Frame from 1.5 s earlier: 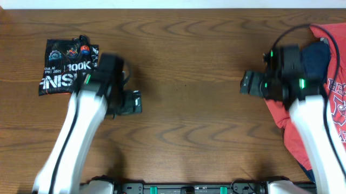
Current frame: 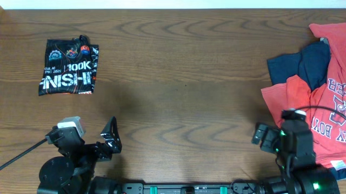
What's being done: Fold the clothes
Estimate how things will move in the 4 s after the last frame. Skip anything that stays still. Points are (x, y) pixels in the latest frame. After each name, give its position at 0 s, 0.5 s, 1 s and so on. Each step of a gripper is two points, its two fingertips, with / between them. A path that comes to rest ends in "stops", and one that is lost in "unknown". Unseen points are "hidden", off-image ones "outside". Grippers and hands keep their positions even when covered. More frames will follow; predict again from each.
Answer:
robot's left gripper: (83, 122)/(114, 118) (82, 122)/(114, 118) (83, 122)/(114, 118) (83, 122)/(114, 118) (82, 124)/(114, 120) (90, 120)/(118, 114) (91, 113)/(117, 107) stops
robot's right gripper: (259, 123)/(289, 132) (271, 109)/(302, 116) (262, 105)/(291, 110) stops

